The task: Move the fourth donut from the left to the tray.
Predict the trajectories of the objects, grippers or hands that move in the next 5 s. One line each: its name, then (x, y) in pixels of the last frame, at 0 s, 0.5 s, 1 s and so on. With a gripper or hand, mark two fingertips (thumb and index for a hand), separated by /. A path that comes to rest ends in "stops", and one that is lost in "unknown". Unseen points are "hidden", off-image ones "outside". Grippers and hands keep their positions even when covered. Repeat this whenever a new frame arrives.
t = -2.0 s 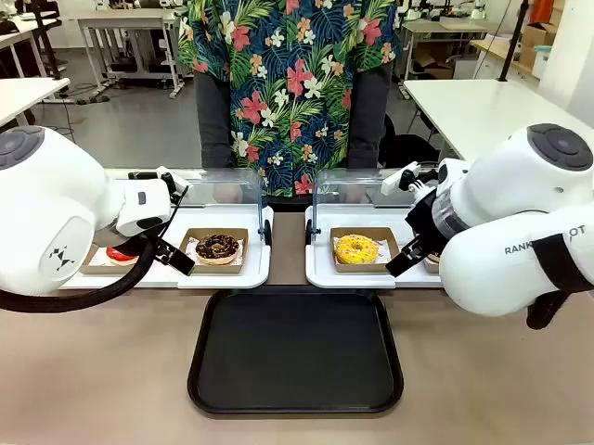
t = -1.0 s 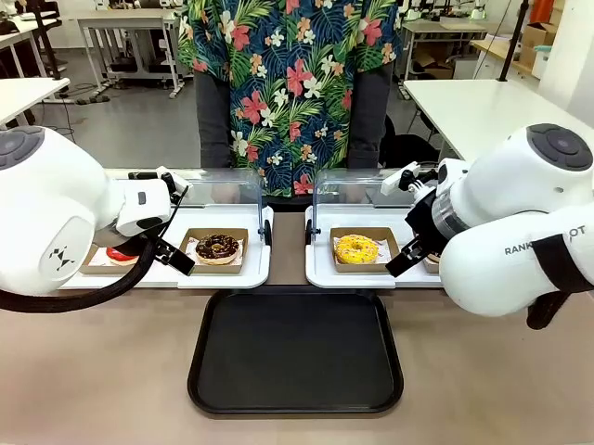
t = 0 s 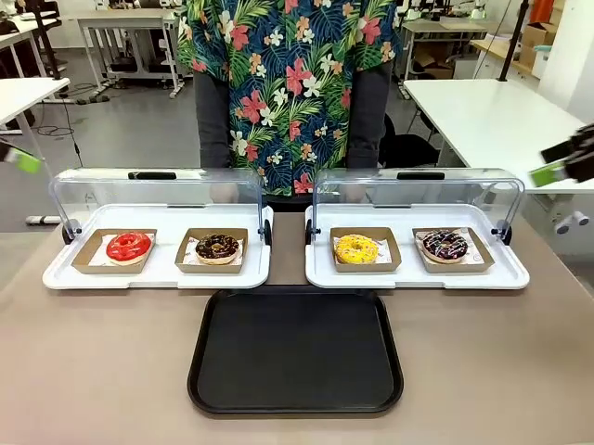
robot's left gripper: (39, 172)/(31, 163) outside/(7, 166) (20, 193)/(29, 176) (8, 182)/(17, 165) stops
robot's right gripper: (533, 160)/(522, 178) outside outside outside stops

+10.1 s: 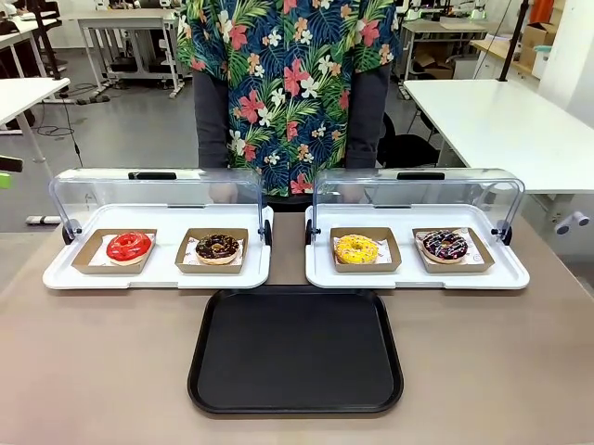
hand on the left: (232, 205)/(226, 216) (232, 205)/(226, 216) (232, 205)/(226, 216) (232, 205)/(226, 216) (232, 205)/(226, 216) (233, 205)/(227, 216) (228, 205)/(222, 216) (218, 206)/(212, 217) (205, 207)/(198, 218) (204, 207)/(197, 218) (222, 206)/(216, 217)
hand on the right: (343, 204)/(349, 215) (343, 204)/(349, 215) (343, 204)/(349, 215) (343, 204)/(349, 215) (343, 204)/(349, 215) (428, 146)/(433, 167) (461, 132)/(464, 156) (458, 149)/(461, 170) (454, 157)/(459, 176) stops
robot's right gripper: outside outside outside outside outside outside outside outside outside outside (573, 176)/(586, 195)

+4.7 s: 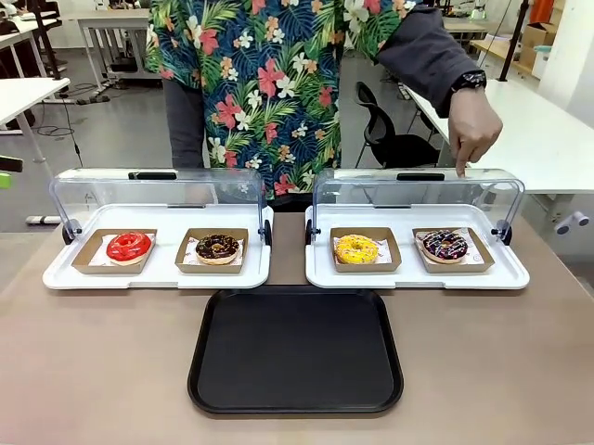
hand on the left: (209, 207)/(202, 218) (231, 205)/(225, 216) stops
hand on the right: (455, 157)/(459, 176) (457, 158)/(460, 176) (457, 158)/(460, 176) (458, 158)/(460, 176) (458, 158)/(461, 176) (459, 158)/(461, 176) (459, 158)/(461, 176) (459, 158)/(461, 176) (459, 158)/(461, 176) (459, 157)/(460, 176) (358, 153)/(362, 159)
robot's right gripper: outside (539, 185)/(551, 207) (501, 221)/(518, 253) (498, 230)/(513, 263) (487, 228)/(501, 261) (471, 228)/(481, 262) (465, 242)/(476, 276) (462, 245)/(472, 277) (465, 252)/(472, 274) (468, 265)/(470, 272) (469, 266)/(469, 267)

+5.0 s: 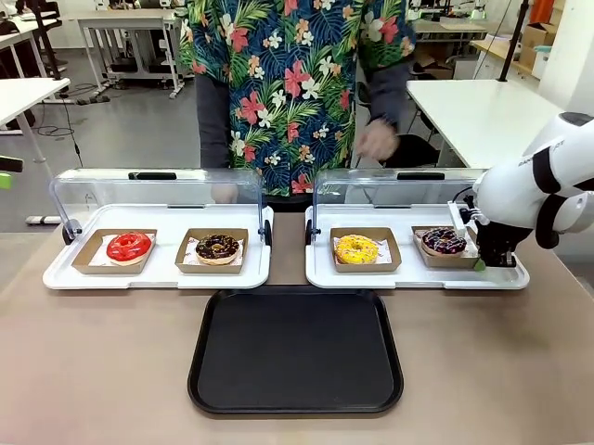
chocolate donut with white drizzle and sprinkles in a cardboard box: (450, 246) (450, 244) (435, 237) (417, 233) (411, 237) (387, 243) (339, 273) (299, 307) (286, 329) (286, 336) (287, 337)
hand on the right: (358, 153)/(362, 159) (348, 203)/(355, 214) stops
robot's right gripper: (469, 266)/(469, 267) (469, 262)/(469, 263) (465, 243)/(465, 243) (434, 262)/(434, 263) (430, 264)/(430, 264) (414, 268)/(414, 269) (360, 302)/(359, 303) (321, 342)/(321, 343) (310, 363)/(310, 364) (315, 363)/(316, 380) (315, 350)/(316, 381)

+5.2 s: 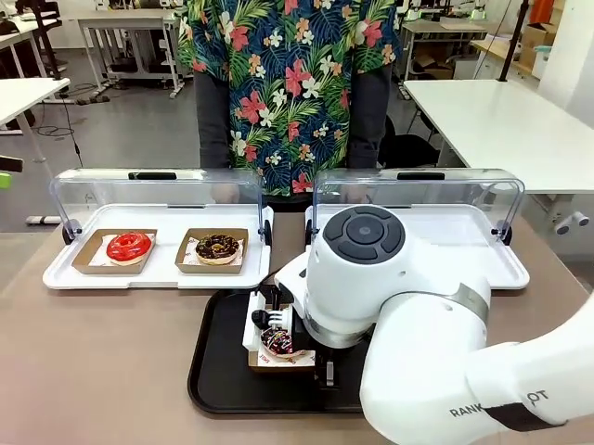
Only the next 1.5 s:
robot's right gripper: (315, 332)/(313, 382) (320, 306)/(316, 359) stops

